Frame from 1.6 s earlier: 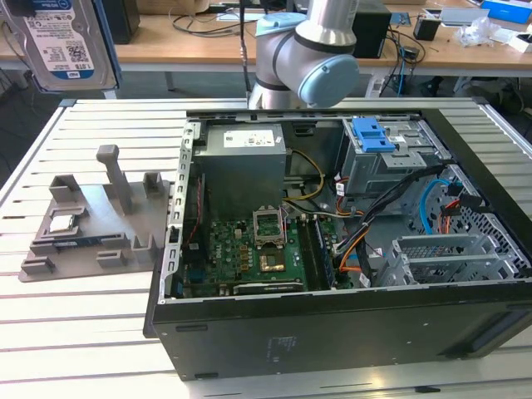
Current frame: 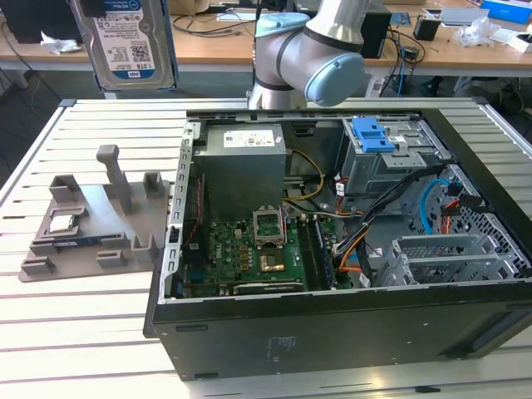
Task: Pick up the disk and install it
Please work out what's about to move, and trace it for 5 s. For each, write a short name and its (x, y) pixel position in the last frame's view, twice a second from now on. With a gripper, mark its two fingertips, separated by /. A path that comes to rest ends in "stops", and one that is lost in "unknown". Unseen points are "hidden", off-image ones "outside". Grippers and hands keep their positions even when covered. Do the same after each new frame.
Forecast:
hard disk in blue caddy: (125, 27) (136, 27) (147, 27) (158, 26) (168, 26) (178, 26) (189, 26) (201, 26) (214, 26) (227, 27) (237, 27)
black two-finger gripper: (94, 15)/(100, 5) (106, 15)/(112, 5) (119, 15)/(124, 5) (130, 15)/(135, 5) (142, 15)/(146, 5) (153, 15)/(157, 5) (165, 15)/(168, 5) (178, 15)/(181, 5) (192, 16)/(195, 6) (205, 16)/(207, 6) (216, 17)/(218, 7)

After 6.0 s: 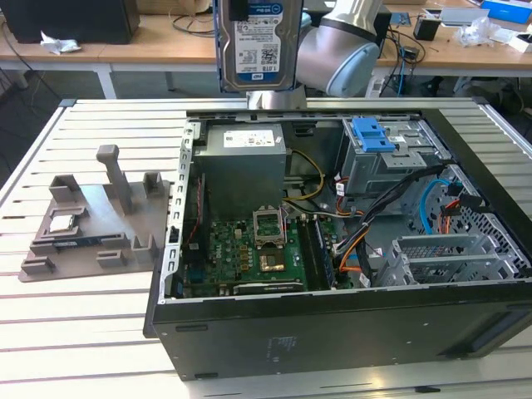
hard disk in blue caddy: (258, 28) (262, 29) (265, 30) (268, 31) (271, 31) (274, 32) (277, 33) (281, 33) (285, 34) (288, 34) (291, 34)
black two-finger gripper: (239, 19)/(239, 9) (242, 20)/(243, 10) (245, 21)/(246, 11) (248, 22)/(249, 12) (251, 22)/(252, 12) (255, 23)/(255, 13) (259, 24)/(259, 14) (262, 24)/(262, 14) (266, 25)/(266, 15) (270, 25)/(269, 15) (273, 26)/(272, 16)

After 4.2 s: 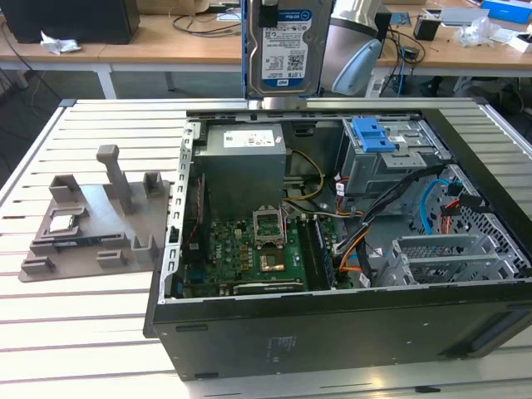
hard disk in blue caddy: (286, 34) (289, 34) (293, 34) (297, 35) (302, 35) (308, 36) (313, 36) (317, 38) (321, 40) (323, 42) (326, 43)
black two-finger gripper: (268, 25)/(268, 15) (271, 25)/(270, 15) (275, 26)/(274, 16) (279, 27)/(278, 17) (285, 27)/(284, 17) (291, 27)/(290, 17) (297, 28)/(295, 18) (301, 30)/(299, 20) (304, 33)/(302, 22) (307, 34)/(304, 23) (309, 35)/(307, 25)

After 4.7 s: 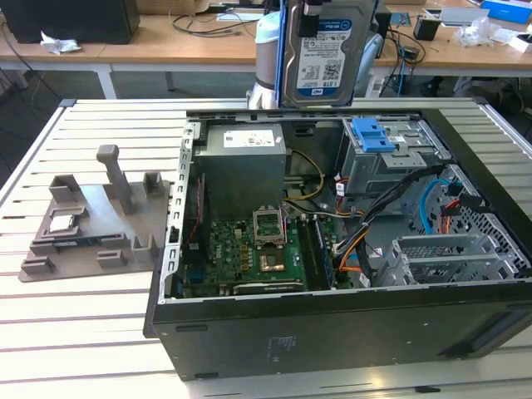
hard disk in blue caddy: (324, 42) (327, 43) (330, 44) (333, 45) (336, 46) (340, 47) (343, 48) (346, 49) (350, 49) (352, 51) (355, 52)
black two-finger gripper: (308, 35)/(305, 24) (311, 36)/(308, 25) (314, 37)/(311, 26) (317, 38)/(315, 27) (320, 39)/(318, 28) (324, 40)/(321, 29) (327, 41)/(324, 30) (330, 42)/(327, 31) (334, 43)/(330, 32) (336, 44)/(332, 33) (338, 45)/(335, 34)

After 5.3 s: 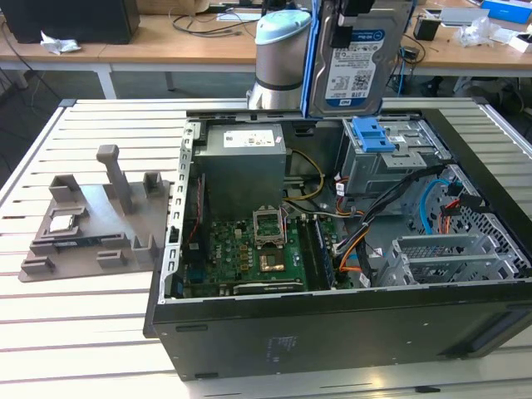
hard disk in blue caddy: (356, 52) (357, 53) (359, 54) (361, 57) (363, 60) (365, 63) (368, 66) (370, 70) (373, 74) (375, 77) (378, 82)
black two-finger gripper: (340, 46)/(337, 35) (342, 46)/(338, 36) (344, 47)/(340, 36) (346, 50)/(342, 39) (349, 53)/(344, 42) (351, 56)/(347, 45) (353, 60)/(349, 48) (356, 63)/(352, 52) (359, 67)/(354, 56) (360, 71)/(356, 60) (363, 76)/(358, 64)

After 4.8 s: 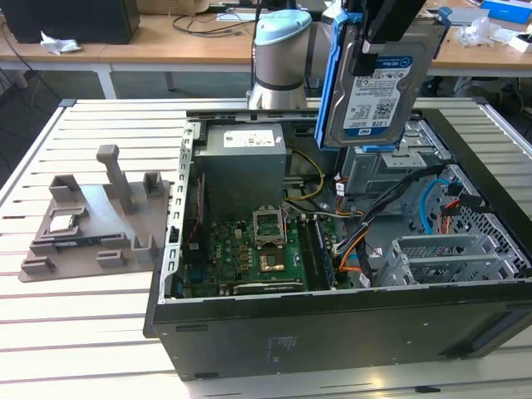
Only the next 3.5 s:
hard disk in blue caddy: (377, 80) (379, 84) (382, 89) (384, 92) (386, 96) (388, 99) (390, 102) (391, 104)
black two-finger gripper: (362, 74)/(357, 62) (365, 79)/(360, 67) (368, 83)/(363, 71) (370, 87)/(365, 75) (372, 91)/(367, 79) (375, 95)/(369, 83) (377, 98)/(371, 86) (378, 101)/(372, 88)

